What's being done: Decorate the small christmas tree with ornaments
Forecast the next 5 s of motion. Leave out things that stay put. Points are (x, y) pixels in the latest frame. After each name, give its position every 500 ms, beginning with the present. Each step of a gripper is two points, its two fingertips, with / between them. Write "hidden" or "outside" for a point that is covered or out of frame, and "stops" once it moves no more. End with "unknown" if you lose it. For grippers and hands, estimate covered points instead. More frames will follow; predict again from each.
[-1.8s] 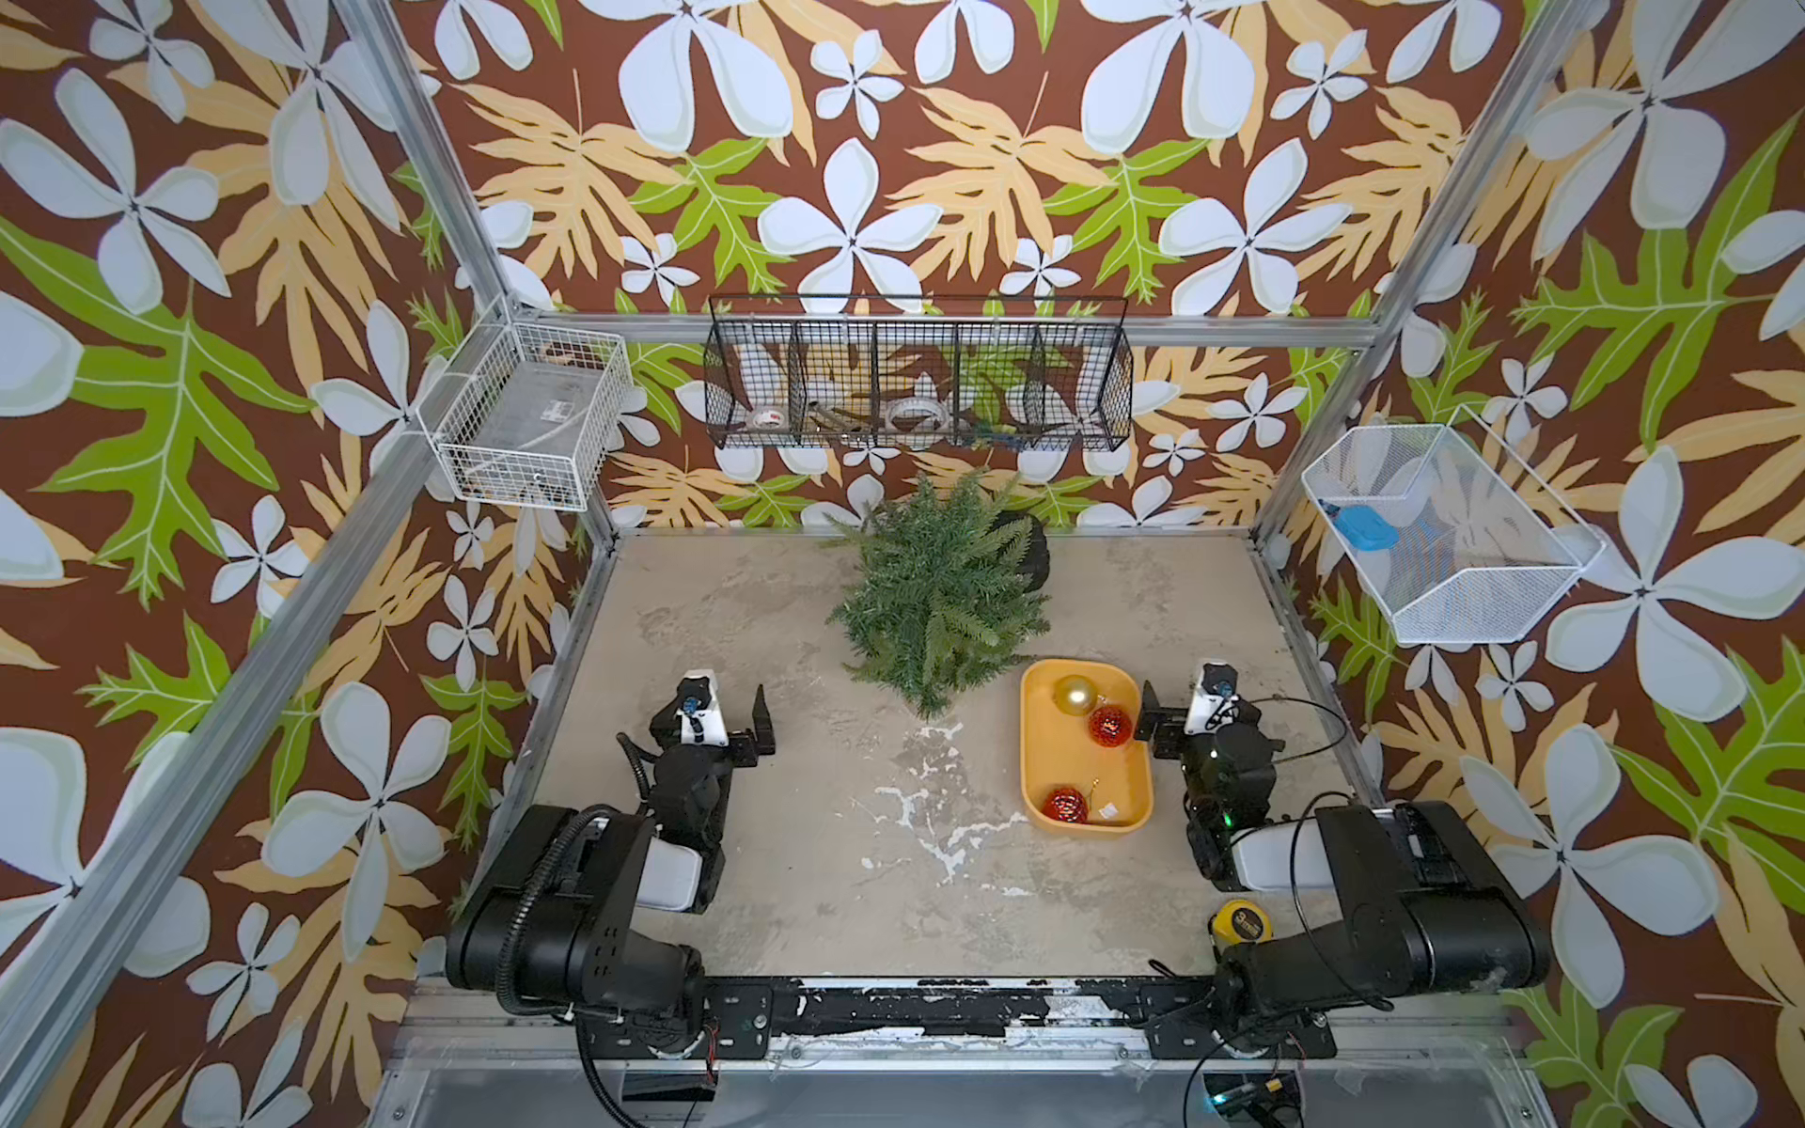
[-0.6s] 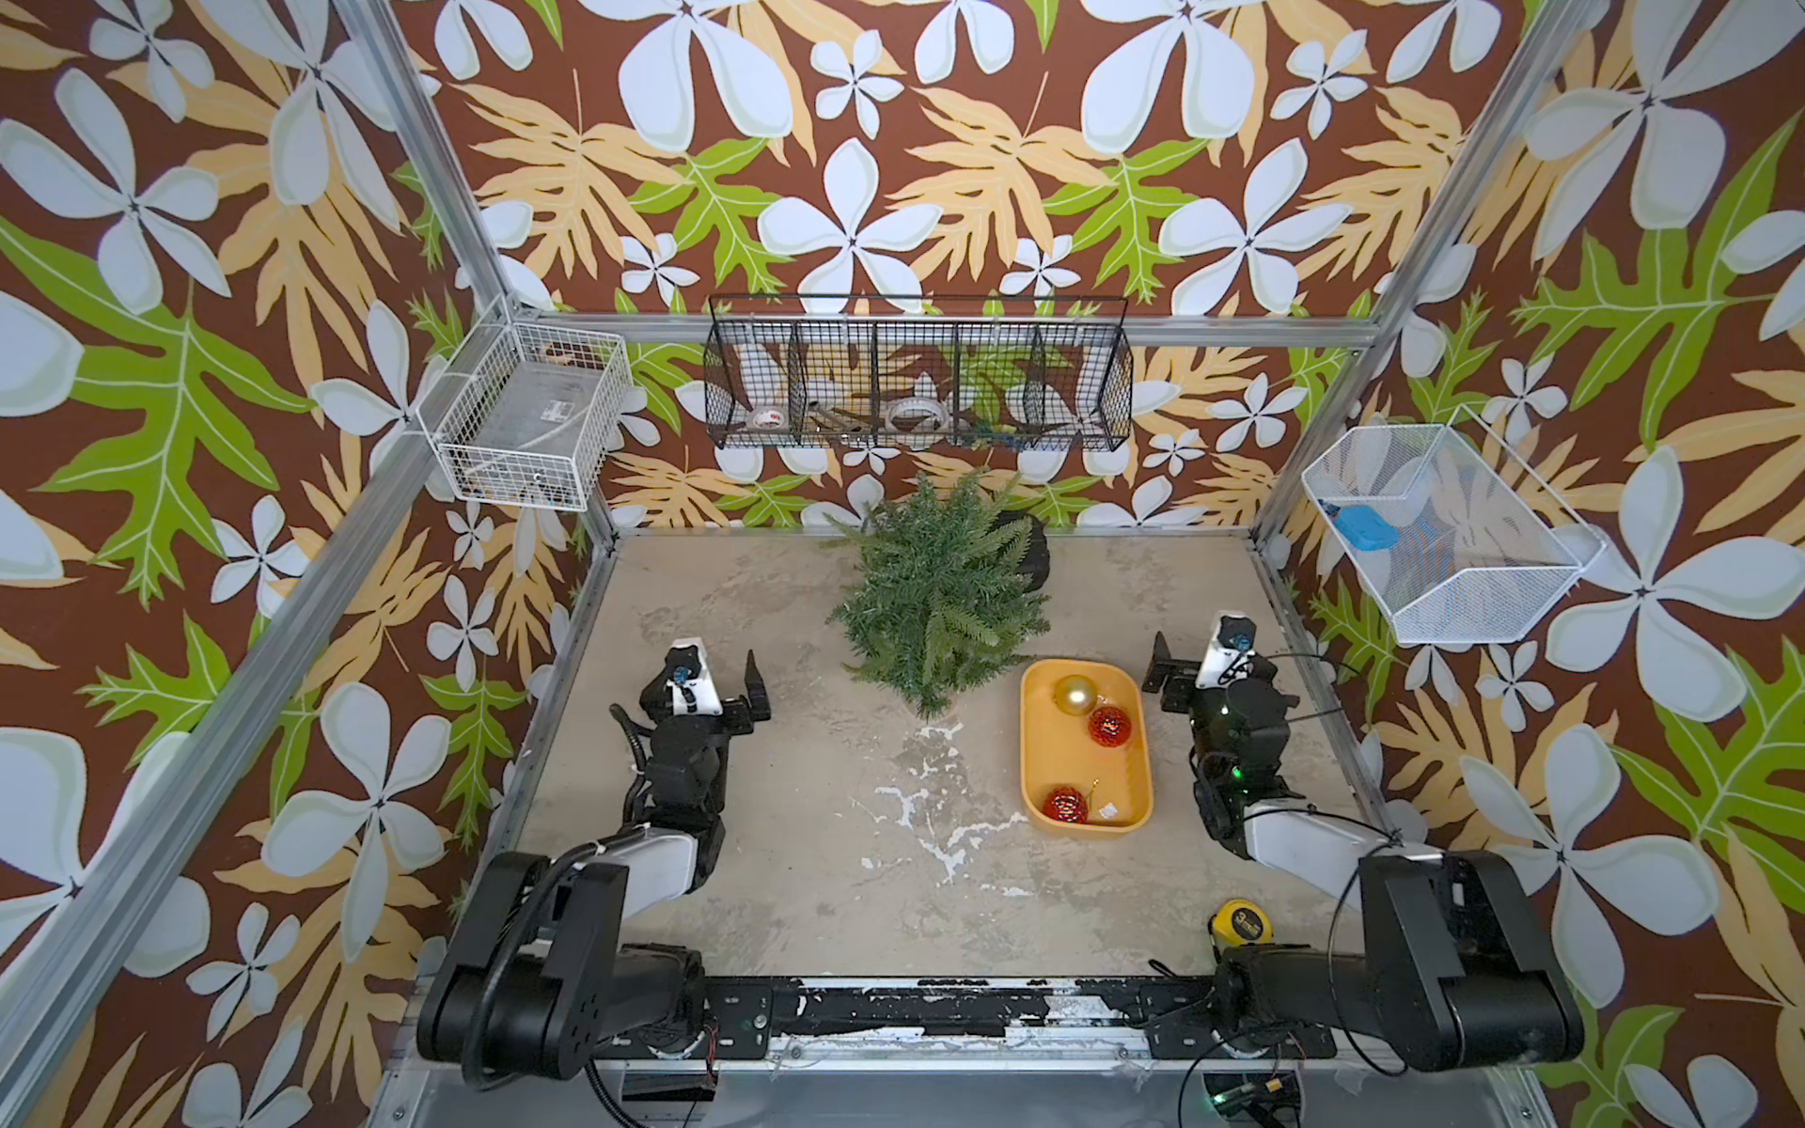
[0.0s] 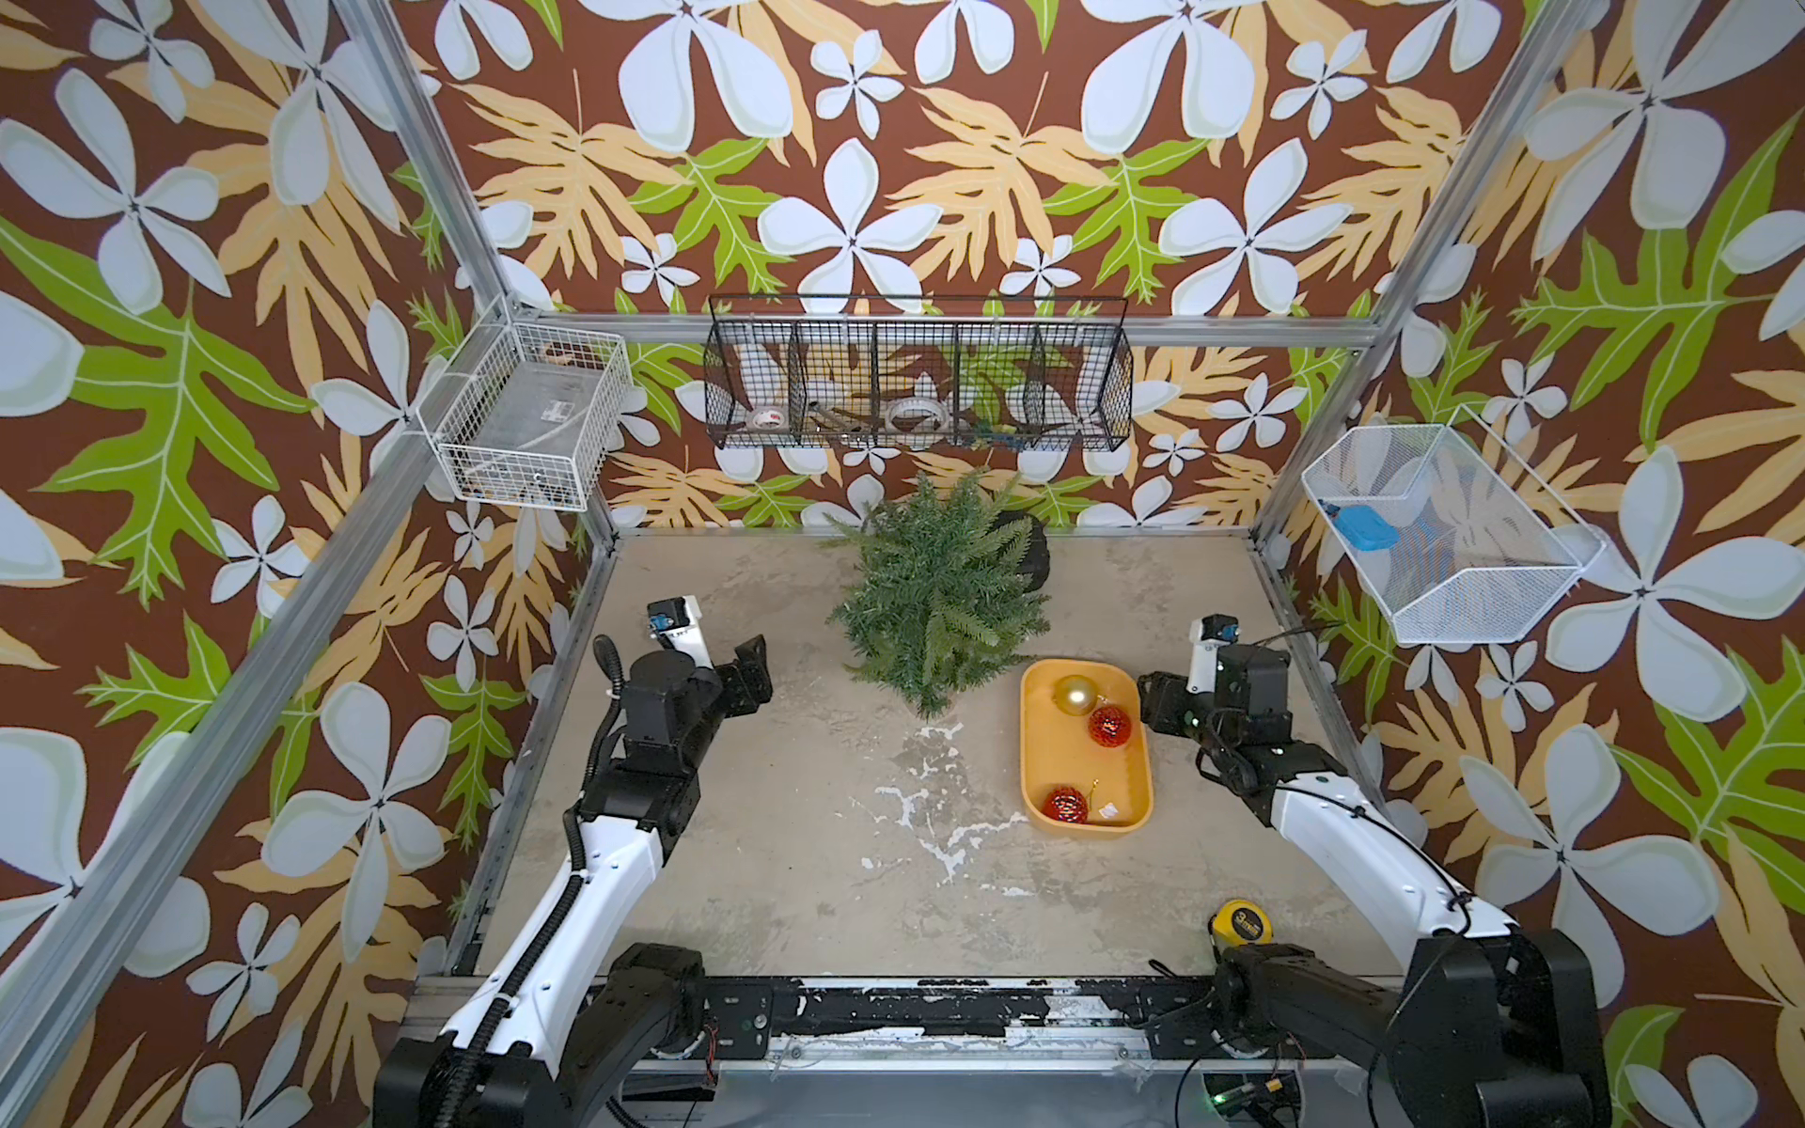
plain red ball ornament: (1108, 725) (1108, 725) (1097, 736) (1100, 750) stops
robot's left gripper: (708, 652)/(763, 641) (739, 674)/(790, 668) (745, 677)/(795, 672) stops
robot's right gripper: (1142, 681)/(1180, 688) (1134, 721)/(1147, 723) (1124, 735)/(1129, 735) (1126, 741)/(1147, 745) (1078, 707)/(1119, 715) (1050, 713)/(1093, 725) (1044, 718)/(1079, 729) (1043, 715)/(1078, 726) (1045, 717)/(1077, 728) (1053, 702)/(1084, 711) (1083, 692)/(1113, 695)

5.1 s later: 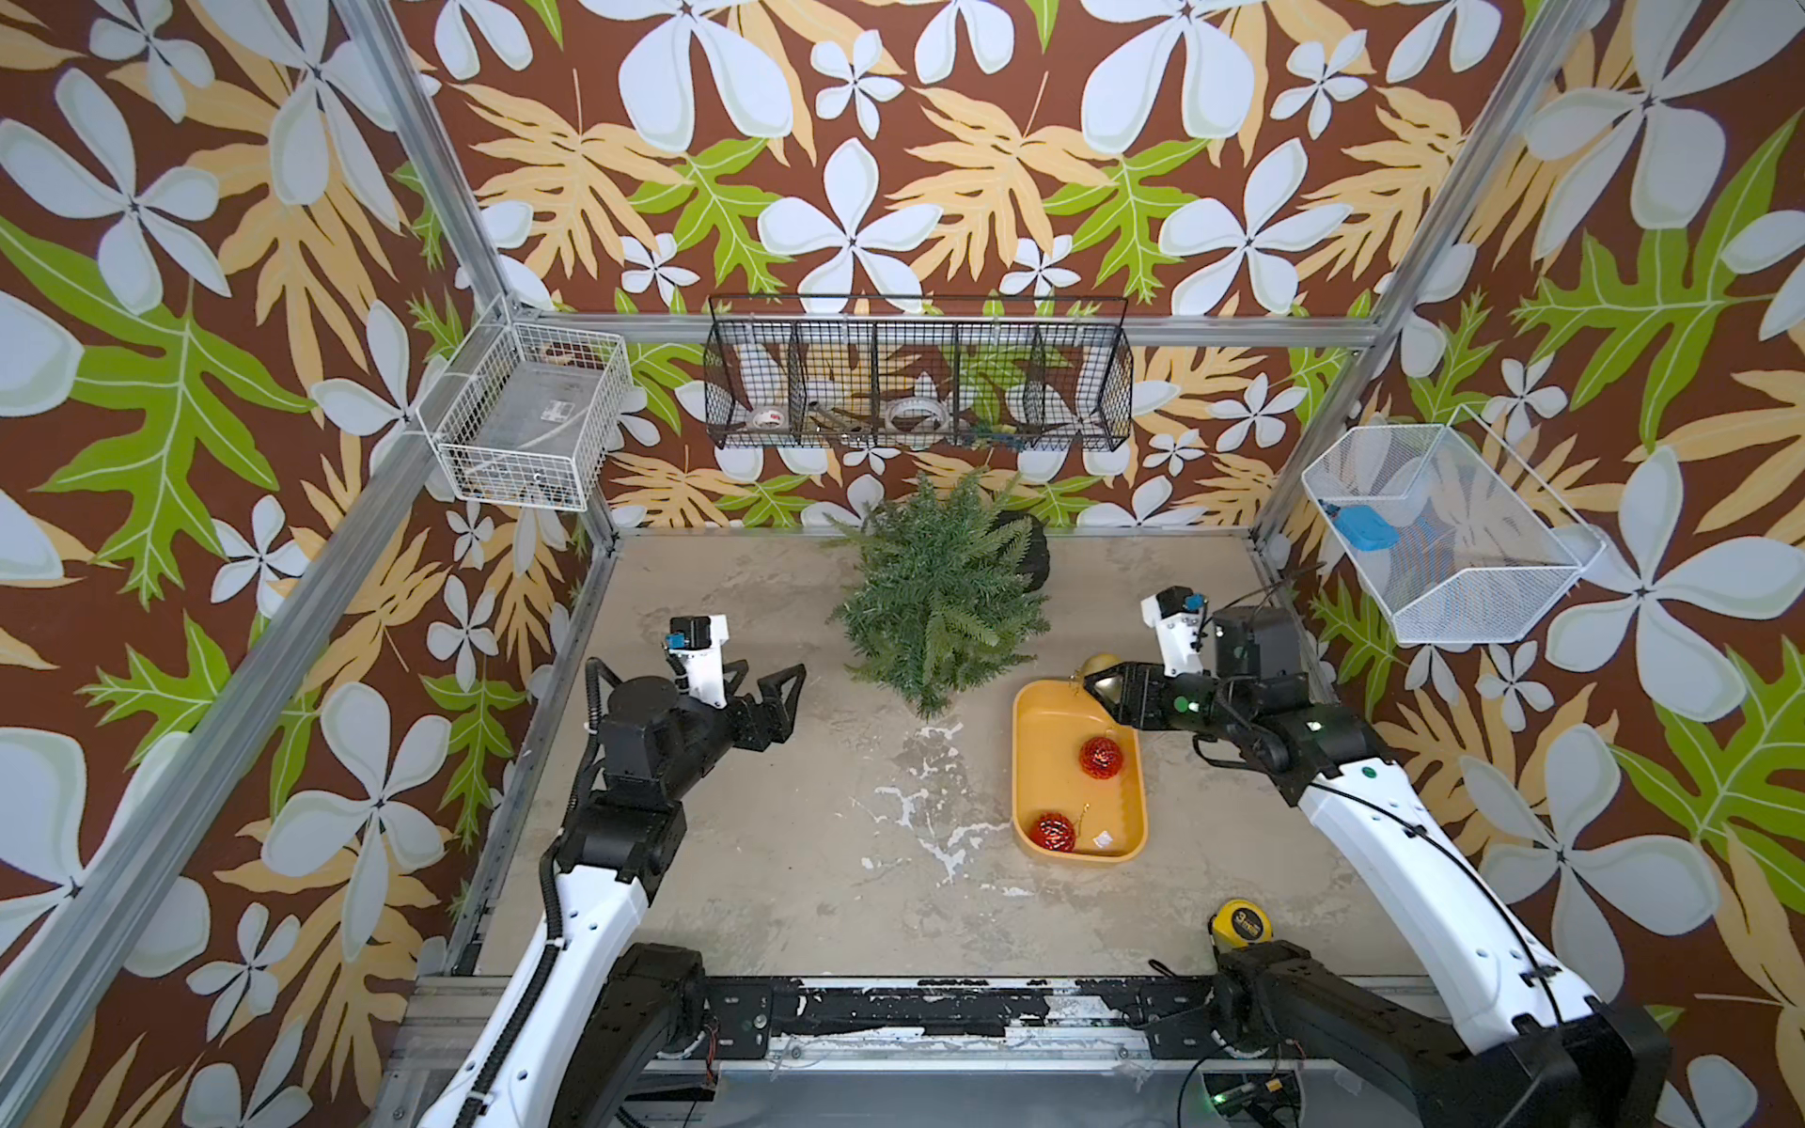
gold ball ornament: (1103, 674) (1103, 583) (1090, 504) (1062, 466) (1058, 463) (1055, 462) (1057, 469) (1054, 482) (1041, 490) (1029, 491) (1019, 491)
robot's left gripper: (749, 665)/(803, 671) (758, 578)/(811, 605) (901, 521)/(935, 584) (975, 480)/(998, 534) (991, 482)/(1010, 526) (1003, 483)/(1014, 509) (1006, 496)/(1007, 498) (983, 487)/(984, 489) (969, 491)/(971, 493) (958, 495)/(959, 497) (955, 501)/(956, 503)
robot's right gripper: (1088, 682)/(1118, 684) (1113, 588)/(1141, 586) (1075, 504)/(1095, 496) (1049, 483)/(1066, 469) (1044, 483)/(1060, 468) (1042, 482)/(1058, 467) (1043, 483)/(1061, 468) (1039, 495)/(1062, 484) (1024, 499)/(1048, 489) (1013, 502)/(1037, 493) (1004, 500)/(1027, 491)

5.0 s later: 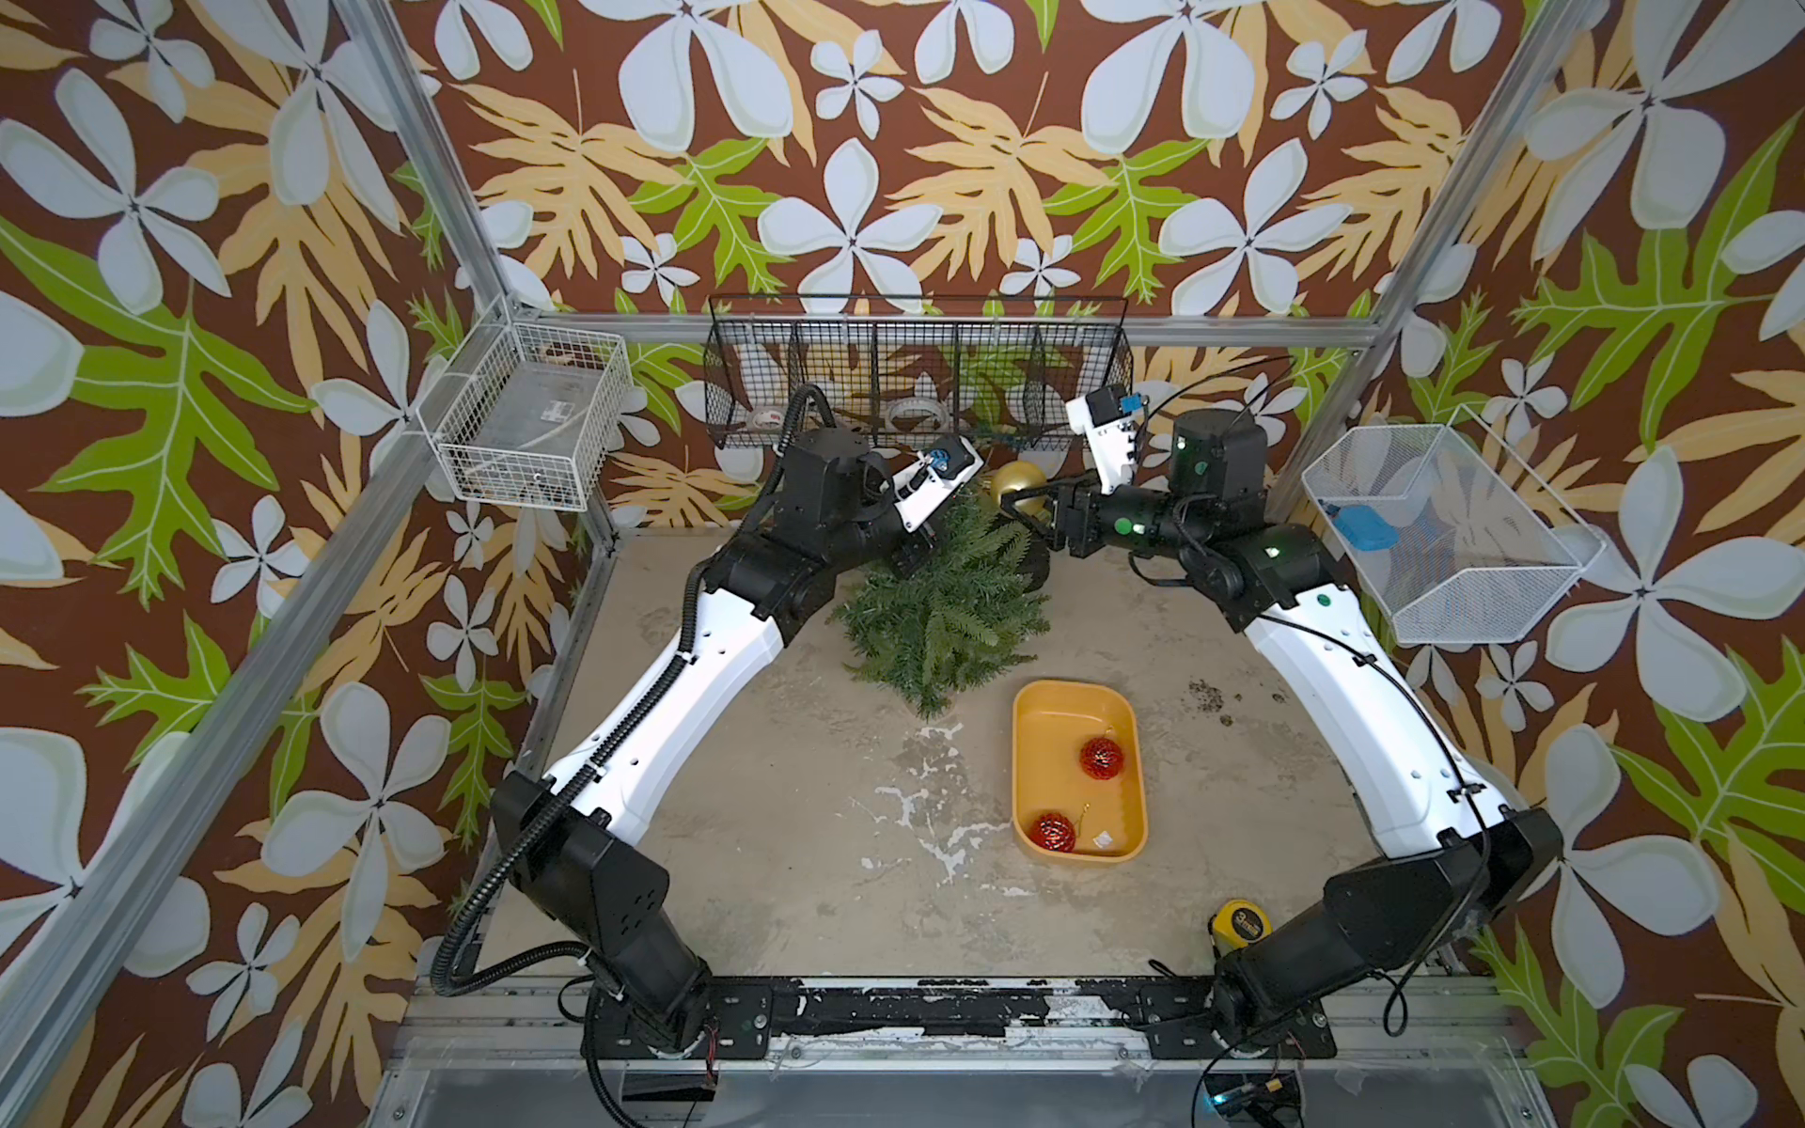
gold ball ornament: (1018, 491) (1020, 492) (1019, 497) (1020, 499) (1023, 508) (1003, 537) stops
robot's left gripper: (955, 501)/(956, 503) (956, 505)/(957, 507) (957, 513)/(958, 515) (959, 512)/(960, 514) (940, 495)/(963, 527) (919, 471)/(955, 514) (865, 562)/(905, 601) (831, 676)/(869, 713) stops
robot's right gripper: (1004, 501)/(1027, 492) (1004, 501)/(1026, 492) (1004, 507)/(1027, 499) (1004, 506)/(1029, 499) (1009, 519)/(1034, 512) (1013, 518)/(1053, 509) (1048, 554)/(1092, 543) (1083, 702)/(1123, 697) (1049, 820)/(1092, 814) (1041, 829)/(1086, 825) (1039, 783)/(1083, 776)

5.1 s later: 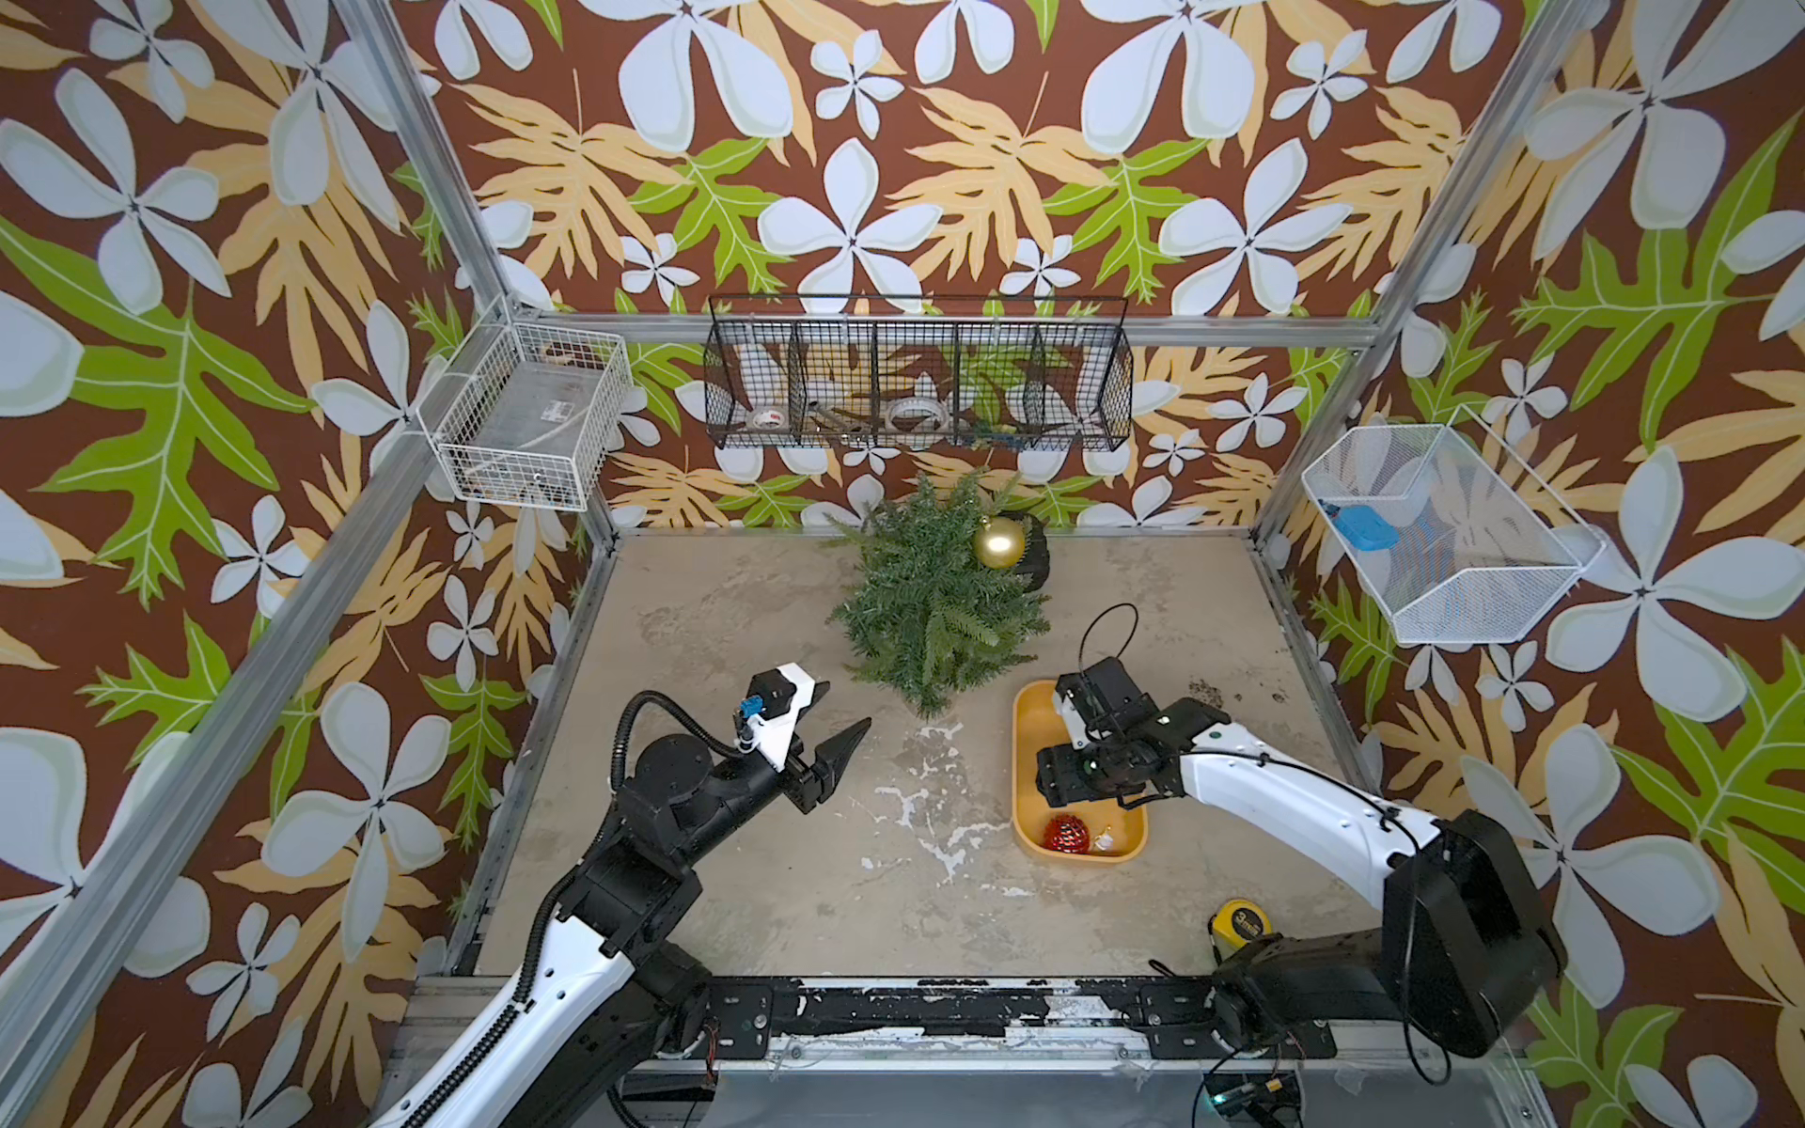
red patterned ball ornament: (1066, 832) (1066, 832) (1063, 826) (1064, 783) (1055, 737) (1048, 704) (1053, 702) (1058, 699) (1060, 705) stops
robot's left gripper: (830, 687)/(868, 721) (833, 688)/(870, 722) (833, 688)/(870, 721) (839, 694)/(874, 729) (873, 703)/(901, 749) (989, 702)/(1036, 797) (1005, 664)/(1061, 753) (1035, 661)/(1083, 742) (1052, 670)/(1089, 739) stops
robot's right gripper: (1040, 786)/(1089, 778) (1039, 824)/(1084, 825) (1039, 830)/(1074, 831) (1048, 773)/(1083, 774) (1035, 726)/(1059, 730) (1040, 682)/(1049, 692) (1050, 680)/(1050, 693) (1054, 678)/(1050, 692) (1057, 683)/(1052, 698) (1060, 685)/(1054, 701) (1071, 674)/(1080, 685)

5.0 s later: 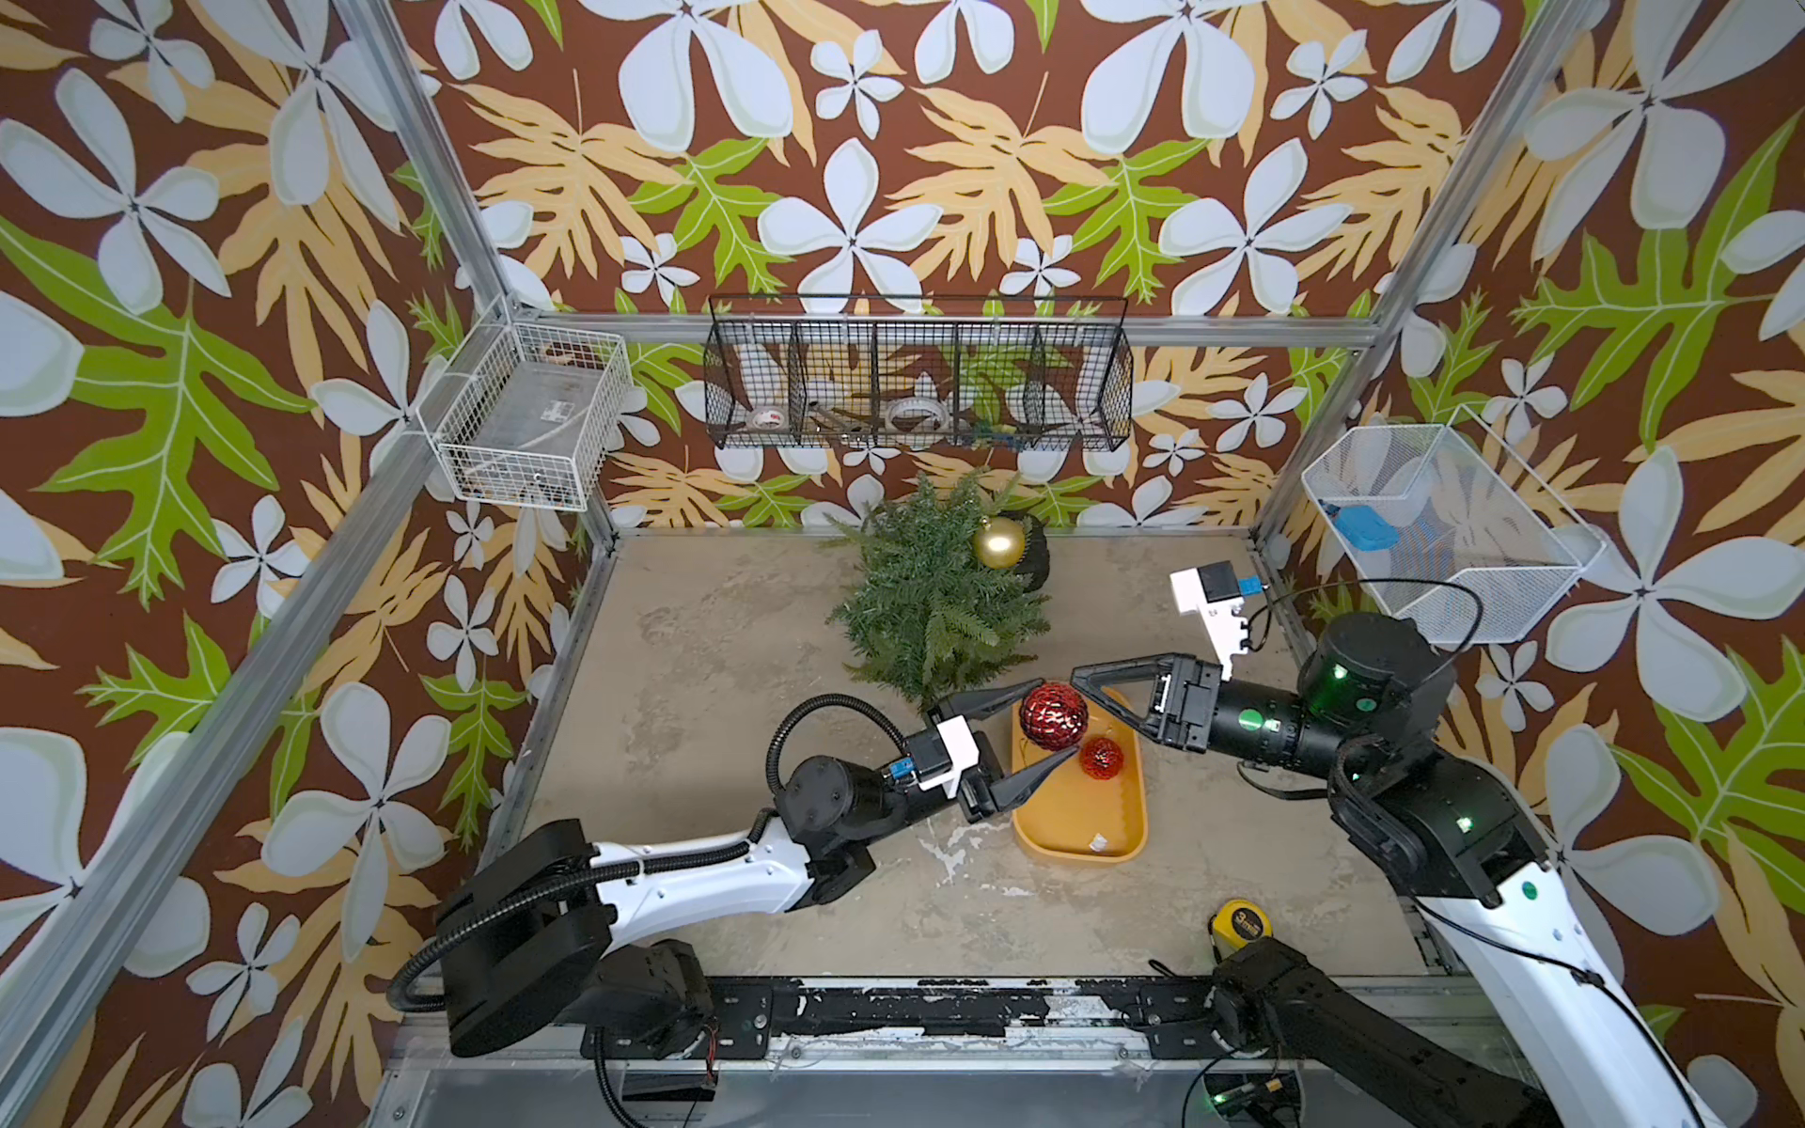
red patterned ball ornament: (1052, 713) (1025, 737) (1003, 753) (1000, 751) (998, 749) (998, 745) (1017, 711) (1046, 671) (1038, 613) (1001, 547) (957, 510)
robot's left gripper: (1044, 684)/(1075, 743) (1009, 714)/(1035, 767) (991, 726)/(1016, 778) (984, 723)/(1010, 774) (985, 723)/(1011, 773) (983, 720)/(1011, 773) (933, 704)/(984, 782) (898, 694)/(956, 761) (865, 638)/(913, 690) (805, 578)/(848, 624) (809, 541)/(849, 589)
robot's right gripper: (1071, 673)/(1083, 682) (1032, 745)/(1062, 739) (991, 758)/(1017, 755) (974, 750)/(997, 751) (972, 751)/(995, 753) (973, 752)/(993, 753) (996, 720)/(1017, 716) (1029, 682)/(1050, 667) (1015, 631)/(1038, 606) (975, 566)/(1002, 535) (932, 527)/(957, 490)

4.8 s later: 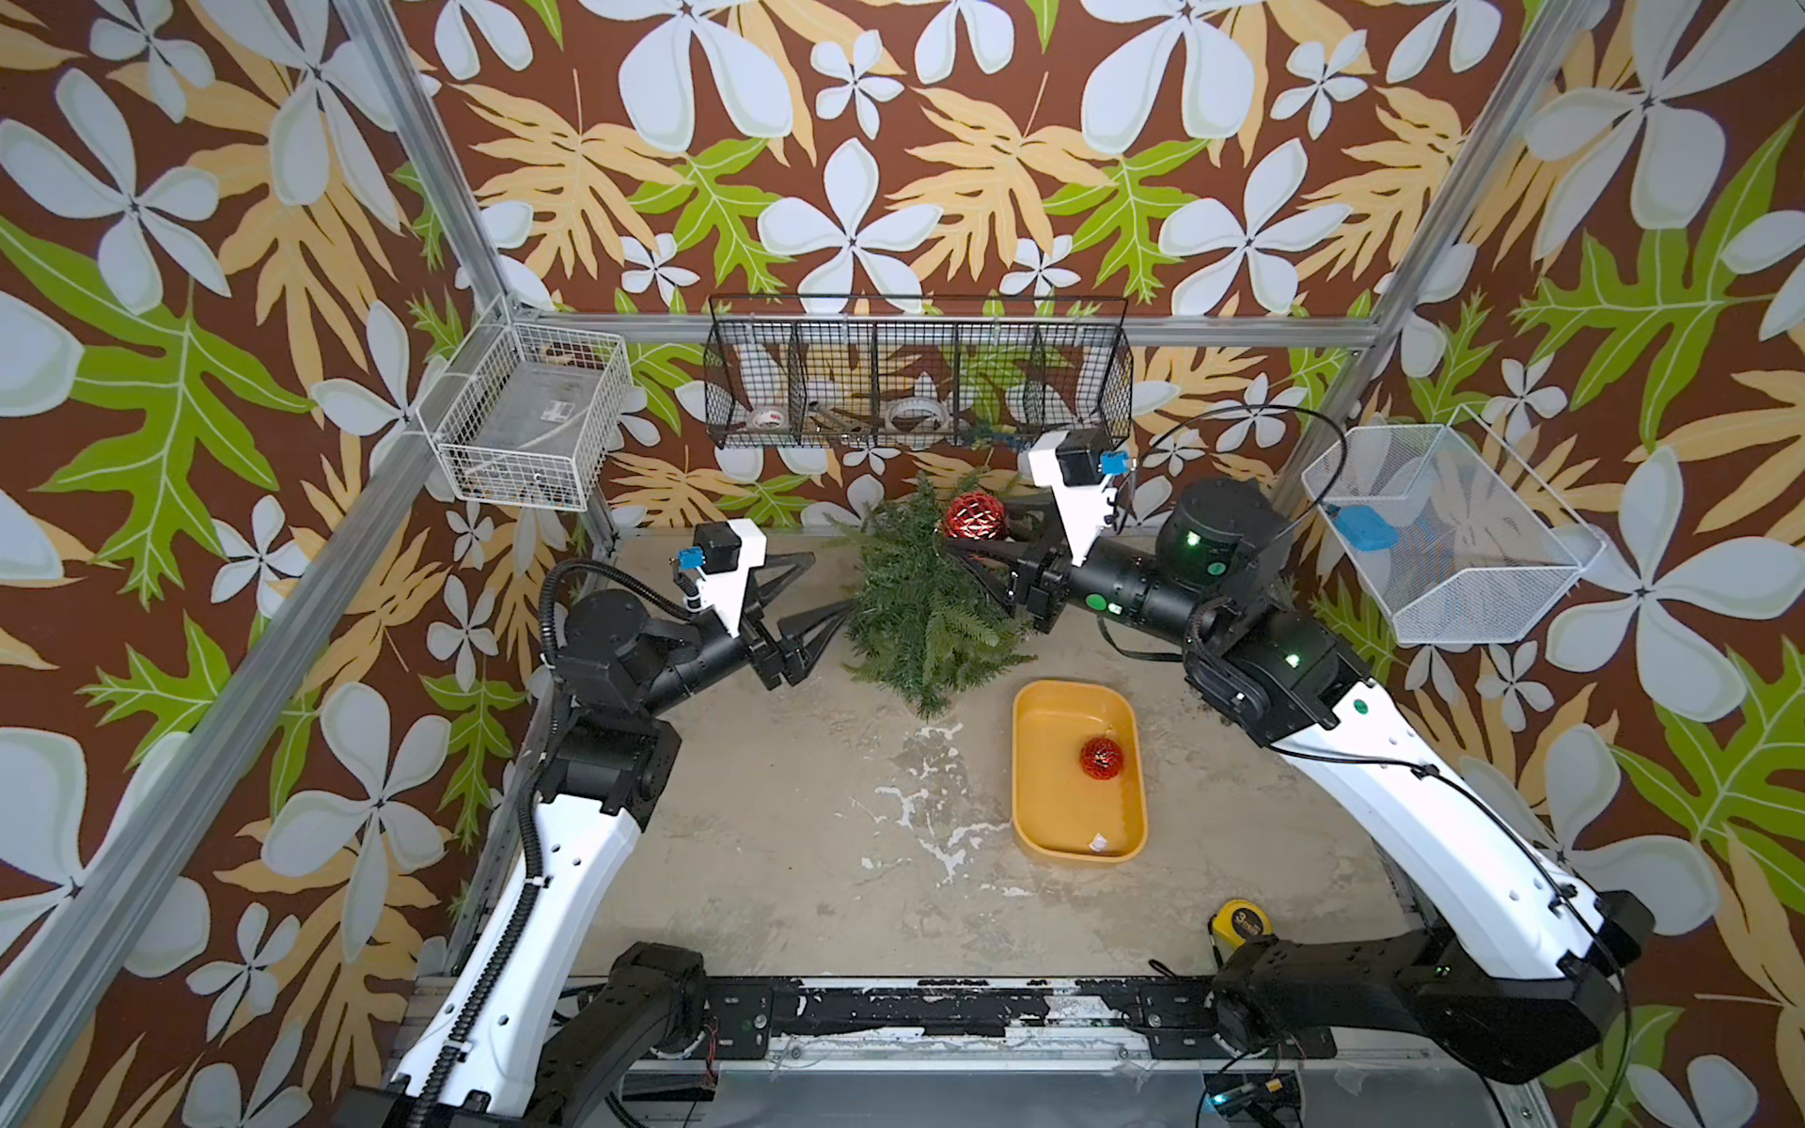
red patterned ball ornament: (973, 519) (939, 501) (902, 508) (894, 530) (888, 536) (886, 533) (887, 538) stops
robot's left gripper: (813, 558)/(852, 603) (813, 542)/(852, 592) (836, 552)/(866, 602) (856, 552)/(877, 589) (864, 567)/(878, 594) (867, 578)/(881, 610) (869, 580)/(879, 601) (870, 586)/(872, 589) (862, 585)/(863, 587) (866, 586)/(867, 587) (877, 591)/(879, 593)
robot's right gripper: (948, 544)/(975, 510) (914, 518)/(934, 479) (889, 538)/(897, 496) (884, 564)/(886, 522) (880, 569)/(881, 527) (877, 562)/(880, 521) (878, 571)/(881, 531) (879, 574)/(883, 534) (885, 572)/(895, 535) stops

